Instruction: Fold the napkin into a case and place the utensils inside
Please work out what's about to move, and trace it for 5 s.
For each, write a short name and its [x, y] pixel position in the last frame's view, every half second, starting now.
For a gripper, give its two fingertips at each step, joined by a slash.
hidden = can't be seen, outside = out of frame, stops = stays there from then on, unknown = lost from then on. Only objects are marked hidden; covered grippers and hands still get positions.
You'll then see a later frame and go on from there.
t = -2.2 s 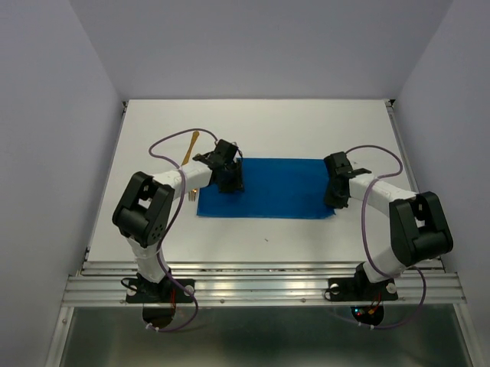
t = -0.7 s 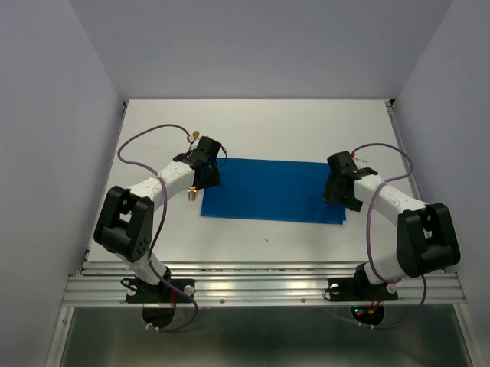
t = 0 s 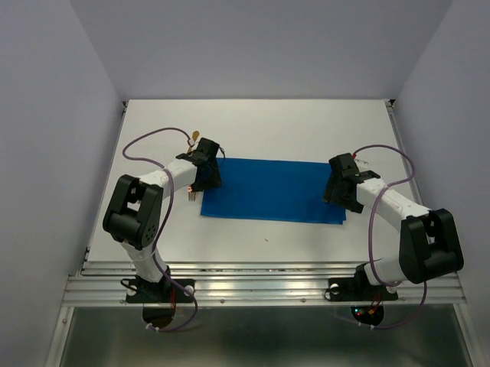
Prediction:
blue cloth napkin: [273, 191] [274, 191] [275, 190] [273, 188] [273, 185] [267, 185] [262, 186] [258, 186] stops
robot's left gripper: [202, 189]/[216, 187] [206, 190]/[212, 189] [212, 185]/[212, 185] [211, 173]/[211, 173] [214, 168]/[214, 168] [226, 165]/[226, 165] [249, 164]/[249, 164] [263, 164]/[263, 164] [274, 173]/[274, 173] [280, 175]/[280, 175] [284, 179]/[284, 179]
robot's right gripper: [331, 202]/[352, 209] [331, 202]/[352, 209] [330, 202]/[352, 210] [330, 195]/[344, 200] [330, 192]/[330, 192] [314, 191]/[315, 191] [290, 189]/[291, 189] [285, 189]/[285, 190] stops

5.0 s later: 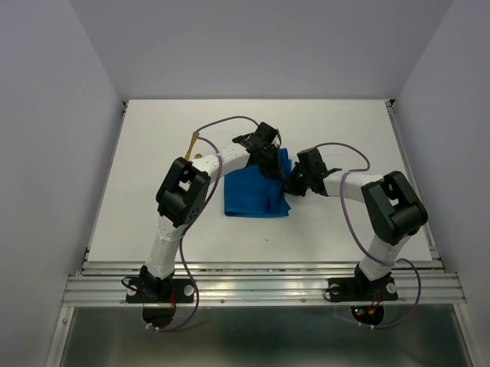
robot's left gripper: [284, 179]/[284, 179] [284, 178]/[284, 178] [285, 180]/[285, 180] [284, 180]/[284, 180] [286, 178]/[286, 178] [289, 176]/[289, 176] [282, 179]/[293, 177] [273, 170]/[283, 169] [237, 199]/[237, 199] [229, 206]/[229, 206] [215, 200]/[230, 197]
robot's right gripper: [281, 189]/[282, 190] [280, 187]/[285, 191] [289, 195]/[293, 198] [293, 188]/[297, 190] [289, 186]/[289, 186] [287, 187]/[287, 187] [296, 190]/[298, 191] [307, 195]/[310, 196] [287, 200]/[290, 201] [287, 204]/[289, 205] [274, 212]/[281, 213]

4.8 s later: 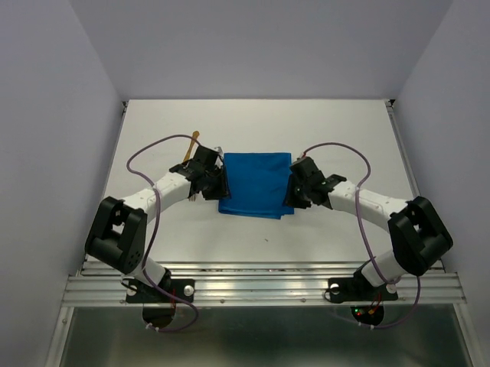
robot's left gripper: [223, 198]/[230, 196] [214, 210]/[225, 208] [223, 208]/[223, 208] [226, 207]/[226, 207] [220, 213]/[231, 210] [228, 165]/[228, 165] [226, 156]/[226, 156] [227, 161]/[227, 161] [230, 164]/[230, 164] [230, 202]/[230, 202] [229, 210]/[229, 210]
robot's right gripper: [283, 204]/[287, 205] [273, 215]/[280, 216] [277, 216]/[278, 216] [283, 214]/[283, 214] [282, 214]/[292, 217] [291, 171]/[291, 171] [286, 156]/[286, 156] [289, 155]/[289, 155] [293, 157]/[293, 157] [289, 198]/[289, 198] [289, 199]/[289, 199]

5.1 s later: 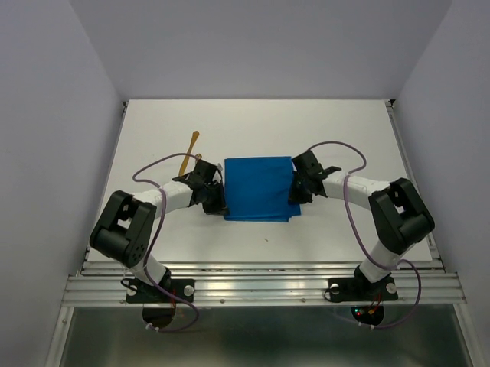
blue cloth napkin: [261, 190] [266, 200] [265, 202] [264, 202] [264, 201] [263, 200] [263, 200] [263, 200] [263, 200] [270, 199] [273, 199]
robot's left gripper: [228, 213]/[228, 213] [235, 226]/[235, 226] [230, 194]/[230, 194] [226, 194]/[226, 194] [226, 193]/[226, 193] [227, 197]/[227, 197] [227, 197]/[227, 197] [224, 206]/[224, 206] [226, 204]/[226, 204] [236, 201]/[236, 201] [233, 200]/[233, 200]
robot's right gripper: [289, 201]/[289, 201] [298, 211]/[298, 211] [306, 213]/[312, 215] [298, 226]/[304, 227] [298, 227]/[301, 228] [299, 224]/[299, 224] [296, 221]/[302, 223] [297, 222]/[297, 222] [299, 217]/[299, 217] [300, 211]/[300, 211] [287, 194]/[287, 194]

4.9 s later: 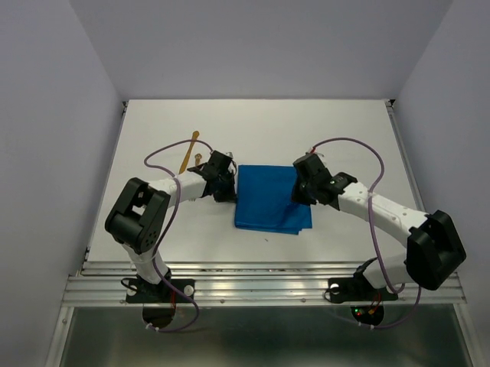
robot's left gripper: [235, 200]/[235, 200] [228, 199]/[228, 199] [227, 199]/[227, 199] [226, 200]/[226, 200] [226, 200]/[226, 200] [226, 200]/[226, 200] [226, 200]/[226, 200] [225, 201]/[225, 201] [228, 187]/[228, 187] [250, 214]/[250, 214] [247, 217]/[247, 217]
robot's right gripper: [291, 198]/[291, 198] [265, 174]/[265, 174] [253, 174]/[253, 174] [251, 172]/[251, 172] [249, 167]/[249, 167] [248, 168]/[248, 168] [249, 166]/[249, 166] [245, 163]/[256, 167] [277, 157]/[280, 158] [293, 172]/[293, 172] [299, 168]/[299, 168]

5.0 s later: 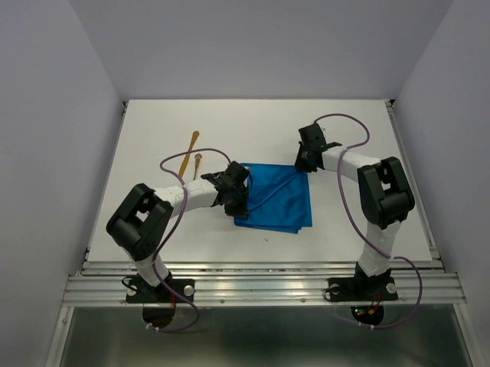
robot's left gripper: [247, 217]/[247, 217] [248, 210]/[248, 210] [242, 216]/[242, 216] [243, 211]/[243, 211] [243, 206]/[243, 206] [239, 213]/[239, 213] [244, 203]/[244, 203] [239, 215]/[239, 215] [239, 214]/[239, 214] [237, 216]/[237, 216] [238, 219]/[238, 219]
robot's right gripper: [299, 168]/[299, 168] [302, 161]/[302, 161] [304, 166]/[304, 166] [304, 155]/[304, 155] [285, 170]/[285, 170] [278, 184]/[278, 184] [275, 181]/[275, 181] [267, 194]/[267, 194] [276, 181]/[276, 181] [288, 177]/[288, 177] [286, 177]/[286, 177]

